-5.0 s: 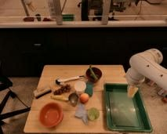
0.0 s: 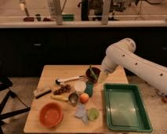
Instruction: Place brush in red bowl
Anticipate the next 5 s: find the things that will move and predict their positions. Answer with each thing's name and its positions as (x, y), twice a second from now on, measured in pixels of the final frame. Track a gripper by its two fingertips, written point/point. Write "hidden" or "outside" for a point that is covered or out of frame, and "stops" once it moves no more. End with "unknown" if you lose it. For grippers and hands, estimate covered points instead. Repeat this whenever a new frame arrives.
robot's right gripper: (99, 82)/(103, 65) (96, 79)/(101, 63) (91, 78)/(97, 62) (87, 77)/(94, 61) (86, 76)/(94, 60) (82, 75)/(90, 60) (78, 75)/(88, 61) (79, 74)/(86, 64) (79, 71)/(81, 68) (76, 73)/(79, 68) (70, 80)/(75, 66)

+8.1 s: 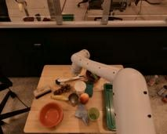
white dish brush with black bristles: (69, 80) (69, 80) (69, 80) (69, 80) (69, 80) (69, 80) (69, 79) (70, 79) (70, 77) (70, 74) (69, 72)
robot's right gripper: (72, 78)/(72, 75) (71, 76)/(71, 75) (72, 81)/(70, 73) (72, 83)/(70, 70) (72, 84)/(70, 72) (73, 85)/(70, 73) (74, 84)/(73, 78) (74, 81)/(74, 80) (74, 78)/(74, 77) (74, 74)/(74, 74) (73, 72)/(73, 71)

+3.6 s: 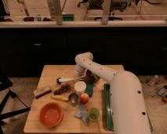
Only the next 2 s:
white dish brush with black bristles: (70, 79) (70, 76) (70, 74) (69, 71) (69, 70)
robot's right gripper: (74, 80)/(74, 79) (74, 77)/(74, 76) (74, 74)/(73, 73) (73, 71)/(73, 71) (75, 70)/(74, 69)

